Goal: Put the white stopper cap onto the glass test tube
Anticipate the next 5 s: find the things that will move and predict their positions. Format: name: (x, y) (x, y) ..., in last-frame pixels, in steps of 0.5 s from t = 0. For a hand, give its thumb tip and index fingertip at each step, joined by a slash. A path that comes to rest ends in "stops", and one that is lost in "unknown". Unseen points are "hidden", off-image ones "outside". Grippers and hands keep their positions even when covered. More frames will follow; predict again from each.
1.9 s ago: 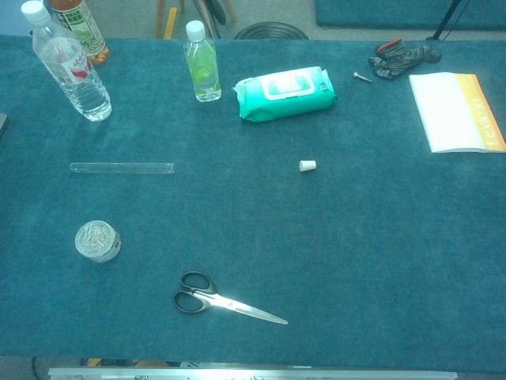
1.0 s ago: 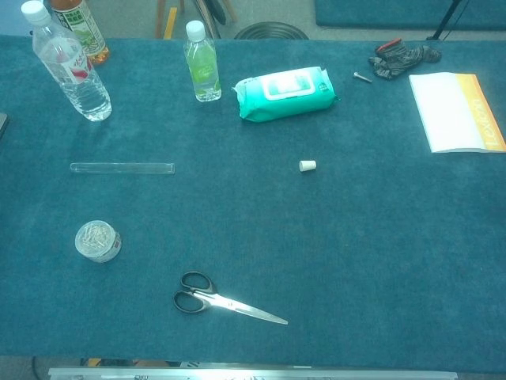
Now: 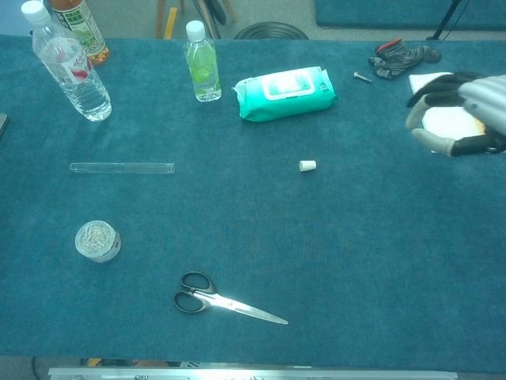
white stopper cap: (308, 165) (308, 165) (308, 165) (308, 165) (308, 165) (317, 161) stops
right robot hand: (414, 131)/(409, 127) (330, 154)/(334, 150) (297, 167)/(309, 162) (282, 174)/(295, 166) (287, 169)/(301, 162) (305, 165)/(318, 161) (314, 160)/(321, 154) (341, 150)/(327, 138) (337, 162)/(323, 147) (330, 168)/(316, 153) (325, 168)/(316, 156)

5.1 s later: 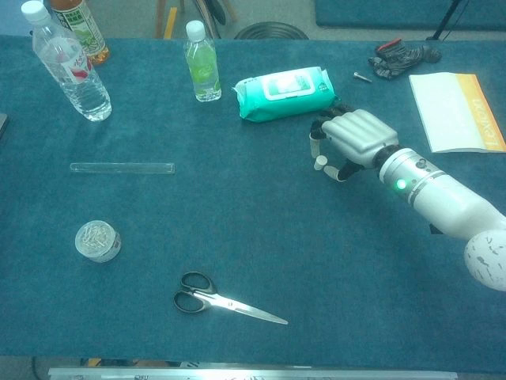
white stopper cap: (320, 163) (320, 162) (320, 160) (336, 128) (354, 94) (361, 83) (365, 83) (368, 85) (373, 85) (377, 85) (379, 85)
left robot hand: outside outside outside outside (24, 136)/(38, 116) (43, 148)/(49, 129) (58, 160)/(61, 141) (68, 171)/(75, 147) (88, 177)/(94, 156) (102, 180)/(105, 163) (102, 178)/(103, 164)
right robot hand: (324, 168)/(315, 157) (323, 166)/(315, 157) (322, 164)/(316, 154) (338, 132)/(333, 121) (357, 99)/(351, 87) (364, 88)/(358, 76) (368, 88)/(361, 76) (372, 90)/(365, 78) (376, 91)/(369, 78) (379, 90)/(373, 78) (383, 90)/(375, 78)

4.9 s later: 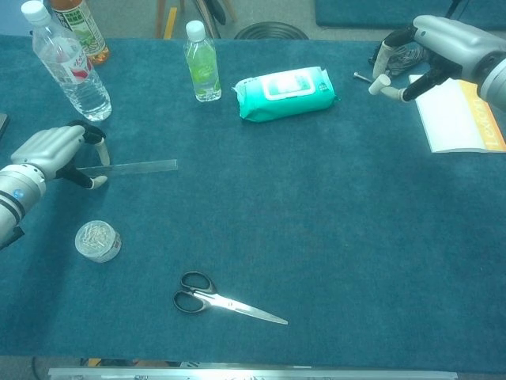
white stopper cap: (379, 85) (379, 86) (378, 87) (381, 87) (384, 86) (386, 86) (387, 87) (376, 87) (332, 83) (279, 77) (233, 85)
glass test tube: (125, 169) (109, 170) (97, 172) (92, 172) (92, 171) (94, 172) (96, 169) (92, 155) (90, 141) (96, 132) (98, 130)
left robot hand: (105, 178)/(107, 164) (88, 178)/(89, 164) (76, 176)/(81, 161) (83, 180)/(91, 165) (88, 177)/(93, 165) (93, 178)/(96, 167) (96, 175)/(98, 163) (88, 164)/(90, 151) (85, 153)/(86, 139) (89, 144)/(91, 130) (93, 142)/(94, 129)
right robot hand: (383, 89)/(376, 78) (382, 91)/(375, 79) (381, 92)/(374, 80) (384, 92)/(378, 80) (387, 91)/(381, 79) (389, 91)/(383, 79) (389, 92)/(383, 80) (379, 93)/(372, 80) (335, 89)/(328, 76) (283, 83)/(277, 68) (236, 91)/(230, 77)

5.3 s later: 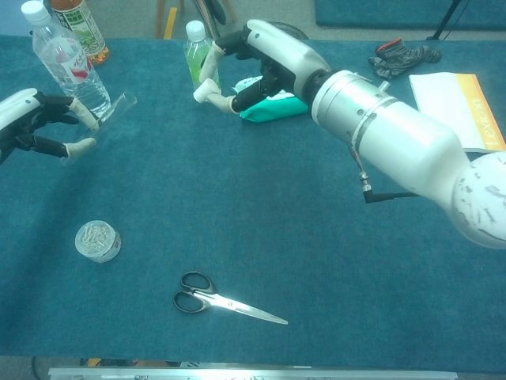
white stopper cap: (206, 90) (193, 94) (179, 97) (164, 94) (153, 89) (152, 89) (153, 89) (154, 90) (155, 94) (156, 98) (154, 103)
glass test tube: (100, 129) (103, 132) (109, 137) (117, 136) (125, 135) (119, 132) (116, 130) (118, 130) (120, 133) (122, 136) (121, 137)
left robot hand: (95, 141)/(96, 128) (99, 145)/(100, 133) (105, 149)/(107, 135) (113, 149)/(115, 136) (121, 148)/(123, 135) (116, 144)/(118, 131) (111, 142)/(114, 130) (112, 143)/(114, 130) (116, 145)/(118, 132) stops
right robot hand: (208, 96)/(202, 82) (196, 99)/(191, 85) (182, 101)/(177, 88) (167, 98)/(162, 84) (155, 93)/(150, 79) (154, 93)/(149, 80) (155, 93)/(151, 80) (157, 94)/(152, 81) (157, 97)/(153, 85) (158, 101)/(153, 89) (156, 107)/(151, 94)

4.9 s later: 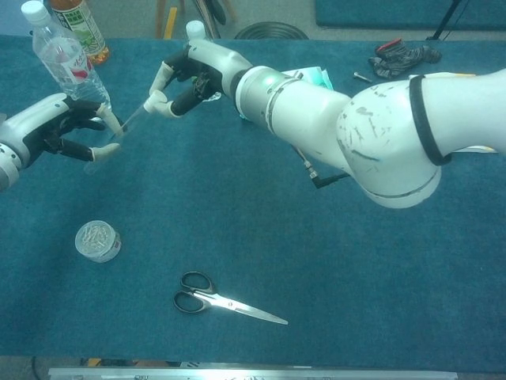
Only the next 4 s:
white stopper cap: (155, 101) (152, 108) (179, 133) (175, 140) (173, 163) (176, 189) (172, 192) stops
glass test tube: (121, 137) (119, 139) (126, 140) (122, 146) (120, 163) (126, 184) (122, 186) stops
left robot hand: (119, 146)/(121, 133) (117, 146)/(119, 133) (117, 146)/(119, 134) (113, 152)/(115, 140) (112, 169)/(115, 157) (118, 186)/(123, 175) (109, 185)/(120, 166) (75, 165)/(88, 140) outside
right robot hand: (157, 105)/(152, 93) (153, 113)/(149, 100) (149, 108)/(141, 88) (155, 94)/(145, 69) (181, 68)/(168, 41) (217, 48)/(202, 20) (241, 39)/(226, 10) (309, 48)/(295, 20) (433, 82)/(418, 51)

